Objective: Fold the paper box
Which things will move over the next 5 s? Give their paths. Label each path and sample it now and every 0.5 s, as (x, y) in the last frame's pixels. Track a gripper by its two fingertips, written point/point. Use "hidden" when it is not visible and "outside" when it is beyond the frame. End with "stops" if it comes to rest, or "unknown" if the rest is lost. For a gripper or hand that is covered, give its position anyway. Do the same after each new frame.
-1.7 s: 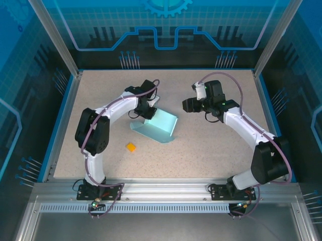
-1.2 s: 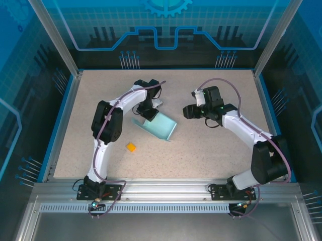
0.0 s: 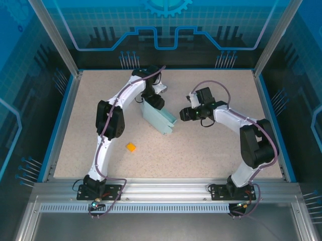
robot's left gripper: (151, 104)/(159, 109) (155, 105)/(163, 109) (156, 102)/(165, 106) (155, 100)/(164, 105) (153, 96)/(161, 100) (147, 86)/(156, 87) (131, 89)/(141, 86) (119, 111)/(129, 106) (129, 120)/(137, 116) (149, 112)/(157, 109) (154, 98)/(163, 96)
robot's right gripper: (182, 116)/(190, 114) (181, 115)/(190, 114) (181, 116)/(189, 114) (181, 116)/(190, 114) (181, 117)/(189, 114) (178, 113)/(187, 111) (172, 115)/(180, 113) (167, 130)/(174, 129) (167, 127)/(173, 127) (178, 123)/(186, 122) (172, 138)/(179, 136)

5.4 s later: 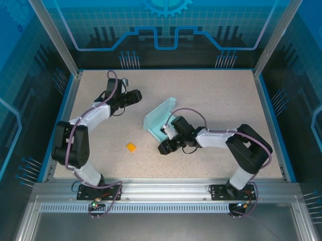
light teal paper box: (162, 121) (161, 118) (160, 115) stops
small orange block: (131, 147) (131, 147) (131, 147) (131, 147) hidden hidden hidden hidden hidden hidden (162, 121)
robot's left gripper: (130, 99)/(139, 96) (116, 123)/(127, 118) (120, 144)/(132, 139) (125, 150)/(136, 145) (132, 146)/(141, 144) (135, 144)/(142, 144) (149, 128)/(154, 129) (161, 117)/(165, 121) (159, 118)/(164, 123) (159, 117)/(164, 123) (154, 114)/(163, 121)
robot's right gripper: (159, 150)/(165, 146) (145, 135)/(151, 131) (151, 131)/(157, 127) (155, 132)/(161, 128) (156, 132)/(162, 128) (159, 130)/(165, 126) (174, 123)/(182, 120) (180, 125)/(188, 123) (181, 125)/(189, 123) (181, 125)/(190, 123) (182, 115)/(193, 112)

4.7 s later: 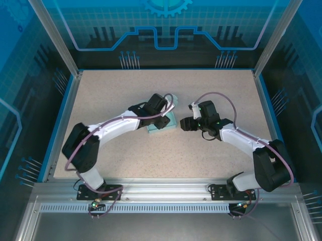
small orange block: hidden (162, 121) (162, 121) (162, 121) (162, 121) (162, 121) (162, 121) (162, 121) (162, 119) (161, 116) (161, 114)
robot's left gripper: (159, 115)/(166, 121) (145, 111)/(159, 119) (121, 110)/(138, 111) (121, 111)/(137, 112) (129, 112)/(142, 115) (136, 109)/(143, 111) (138, 108)/(142, 109) (140, 108)/(143, 109) (142, 108)/(143, 108) (142, 107)/(143, 107) (144, 106)/(144, 106)
robot's right gripper: (182, 123)/(191, 121) (180, 108)/(193, 103) (177, 102)/(191, 95) (174, 102)/(182, 93) (175, 104)/(181, 97) (174, 104)/(178, 100) (174, 103)/(176, 101) (174, 103)/(174, 102) stops

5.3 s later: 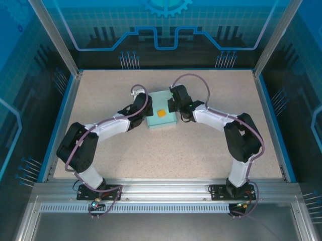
light teal paper box: (160, 109) (161, 108) (161, 109) (161, 112) (161, 113) (161, 116) (161, 119) (160, 123) stops
small orange block: (162, 113) (161, 112) (161, 113) (162, 116) (162, 117) (161, 118) (161, 120) (160, 122) stops
robot's left gripper: (145, 105)/(146, 105) (146, 104)/(146, 104) (146, 104)/(146, 104) (146, 108)/(146, 108) (146, 109)/(146, 109) (145, 112)/(146, 112) (145, 115)/(146, 115) (144, 117)/(145, 117) (144, 120)/(145, 119) (140, 122)/(145, 122) (136, 123)/(146, 122)
robot's right gripper: (173, 101)/(173, 101) (173, 101)/(174, 101) (174, 102)/(174, 102) (174, 106)/(174, 106) (173, 107)/(173, 107) (173, 109)/(173, 109) (173, 113)/(174, 113) (173, 117)/(173, 117) stops

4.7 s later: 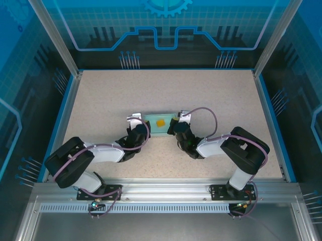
robot's left gripper: (138, 122)/(145, 122) (135, 124)/(146, 123) (131, 126)/(143, 125) (136, 103)/(148, 102) (154, 106)/(165, 107) (156, 112)/(166, 112) (156, 118)/(166, 118) (157, 120)/(166, 120) (157, 121)/(166, 122) (157, 121)/(166, 122) (144, 120)/(156, 120)
robot's right gripper: (174, 119)/(174, 119) (174, 119)/(174, 119) (173, 119)/(173, 119) (173, 118)/(173, 118) (173, 118)/(173, 118) (173, 119)/(173, 119) (175, 128)/(178, 127) (175, 128)/(181, 127) (179, 117)/(186, 115) (173, 121)/(179, 121) (172, 123)/(178, 123)

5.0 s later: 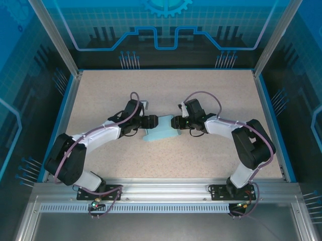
light teal paper box: (161, 128) (161, 129) (162, 128) (163, 128) (163, 128) (165, 129) (168, 132) (168, 132) stops
robot's left gripper: (144, 120)/(156, 120) (141, 129)/(150, 128) (143, 128)/(152, 127) (138, 123)/(150, 122) (133, 118)/(146, 116) (148, 118)/(157, 116) (151, 129)/(159, 128) (154, 124)/(161, 124) (156, 132)/(163, 131) (156, 130)/(162, 129) (157, 129)/(162, 128)
robot's right gripper: (172, 123)/(178, 123) (172, 125)/(178, 124) (173, 122)/(178, 122) (174, 117)/(183, 115) (173, 131)/(187, 124) (172, 145)/(186, 137) (177, 137)/(190, 133) (176, 143)/(187, 142) (175, 133)/(184, 135) (175, 134)/(181, 136) (177, 130)/(179, 132)

